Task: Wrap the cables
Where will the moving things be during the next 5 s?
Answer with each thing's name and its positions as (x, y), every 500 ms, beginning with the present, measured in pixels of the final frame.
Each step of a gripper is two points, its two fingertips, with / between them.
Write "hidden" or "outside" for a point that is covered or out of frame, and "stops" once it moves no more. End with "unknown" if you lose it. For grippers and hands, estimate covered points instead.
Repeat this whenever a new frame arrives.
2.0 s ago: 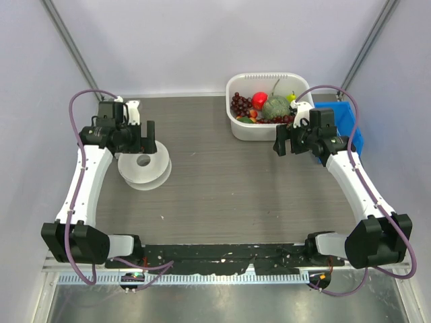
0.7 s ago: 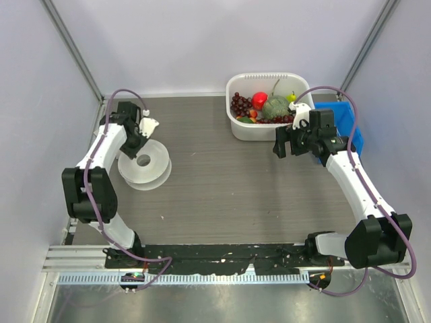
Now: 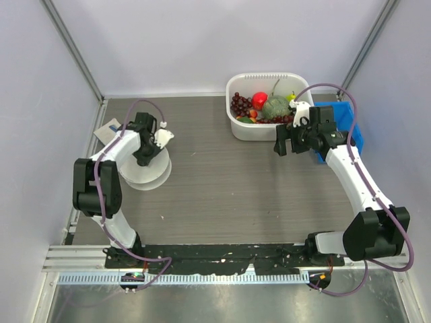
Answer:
white plastic spool: (145, 165) (175, 178) (213, 181) (227, 176) stops
robot's left gripper: (146, 165)/(146, 165) (174, 177)/(175, 177) (216, 176)/(216, 176) (232, 172)/(232, 172) (208, 136)/(214, 141) (160, 126)/(181, 133) (162, 127)/(183, 132) (162, 125)/(184, 129) (163, 123)/(184, 128) stops
robot's right gripper: (276, 150)/(296, 144) (290, 139)/(311, 139) (295, 136)/(315, 139) (301, 132)/(322, 135) (305, 121)/(326, 122) (325, 118)/(348, 115) (337, 139)/(353, 142) (340, 136)/(350, 139) (335, 137)/(343, 137) (339, 130)/(345, 130) (334, 136)/(340, 137)

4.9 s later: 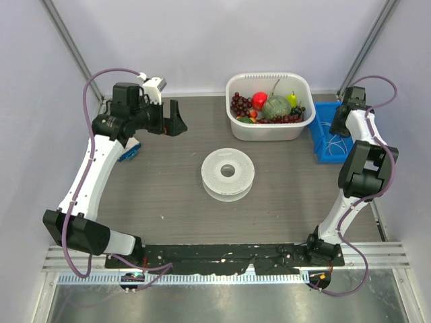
robot's right gripper: (334, 135)/(340, 137) (330, 143)/(337, 146) (326, 149)/(335, 153) (333, 150)/(333, 150) (342, 129)/(342, 129) (332, 136)/(340, 140) (328, 141)/(341, 149) (330, 147)/(338, 151) (334, 149)/(334, 149) (336, 145)/(336, 145) (338, 141)/(338, 141)

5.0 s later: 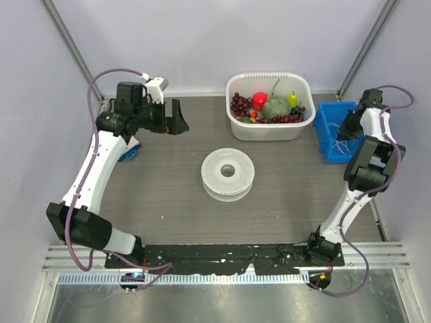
thin white cable: (339, 139) (339, 139) (339, 139) (340, 139) (342, 139) (343, 138) (347, 134) (337, 109) (324, 80) (280, 82) (258, 85)
robot's left gripper: (168, 125)/(188, 127) (168, 122)/(189, 125) (168, 122)/(189, 125) (168, 122)/(189, 125) (168, 123)/(189, 126) (169, 123)/(189, 126) (169, 123)/(189, 126) (168, 120)/(189, 123) (164, 117)/(186, 121) (164, 113)/(185, 118) (170, 117)/(188, 123)
robot's right gripper: (339, 140)/(339, 140) (348, 113)/(351, 114) (338, 138)/(347, 142) (335, 141)/(344, 145) (334, 143)/(340, 146) (336, 144)/(336, 144) (350, 121)/(350, 121) (353, 86)/(353, 86) (339, 32)/(339, 32) outside (283, 16)/(283, 16)

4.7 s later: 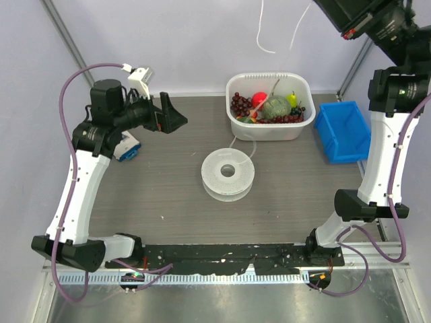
thin white cable: (263, 83) (256, 86) (248, 95) (240, 111) (240, 108) (222, 116) (185, 123) (155, 125) (145, 128) (140, 129) (142, 131)
robot's left gripper: (167, 114)/(187, 119) (176, 112)/(190, 115) (184, 101)/(193, 100) (209, 106)/(215, 104) (219, 103)/(221, 101) (204, 101)/(204, 101) (111, 87)/(111, 87) (90, 78)/(91, 78) (63, 70)/(64, 70) (82, 81)/(83, 81) (87, 83)/(88, 83)
robot's right gripper: outside (272, 27)/(272, 27) (263, 47)/(263, 47) (254, 53)/(254, 53) (249, 56)/(249, 56) (246, 64)/(246, 64) (227, 99)/(235, 95) (234, 127)/(246, 119) (219, 143)/(228, 133) (207, 143)/(213, 134) (204, 147)/(211, 137)

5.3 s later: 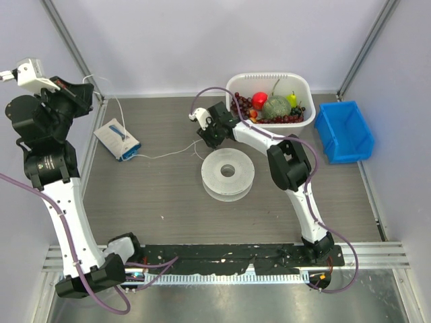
thin white cable: (143, 132) (149, 131) (187, 134) (201, 146) (201, 149) (201, 149) (201, 149) (201, 150) (202, 150) (211, 146) (222, 140)
robot's left gripper: (90, 84)/(90, 84) (97, 88)/(97, 88) (119, 94)/(120, 93) (140, 104)/(140, 104) (141, 106)/(142, 105) (142, 107)/(142, 107) (143, 107)/(143, 107) (144, 109)/(144, 109) (144, 110)/(145, 110) (143, 114)/(143, 114) (118, 140)/(119, 140)
robot's right gripper: (208, 146)/(211, 141) (212, 131)/(212, 131) (267, 117)/(267, 117) (272, 179)/(273, 178) (281, 171)/(287, 164) (276, 169)/(283, 165) (262, 172)/(267, 165) (251, 179)/(253, 171) (249, 176)/(251, 171) (259, 162)/(259, 162) (343, 64)/(343, 64)

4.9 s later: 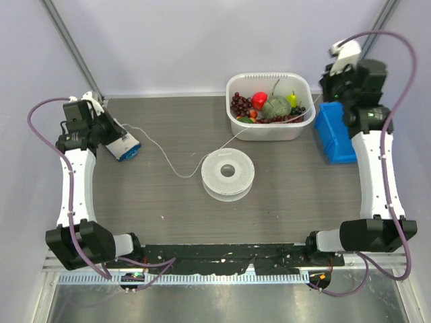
thin white cable: (220, 140) (231, 139) (238, 134) (241, 130) (243, 118) (244, 114) (241, 135) (245, 159) (260, 171) (265, 173) (272, 176)
robot's left gripper: (125, 132)/(125, 131) (112, 173)/(113, 173) (100, 199)/(100, 199) (95, 205)/(95, 206) (88, 208)/(88, 208) (91, 210)/(92, 210) (89, 205)/(90, 205) (128, 152)/(128, 152) (188, 141)/(189, 141) (220, 147)/(220, 148) (236, 151)/(236, 151)
robot's right gripper: (319, 83)/(319, 83) (375, 32)/(375, 32) (390, 18)/(390, 18) (410, 2)/(410, 2) (417, 5)/(417, 5) (415, 9)/(415, 9) (398, 39)/(398, 39) (358, 114)/(358, 114) (316, 171)/(334, 165) (290, 149)/(300, 138) (256, 156)/(264, 141)

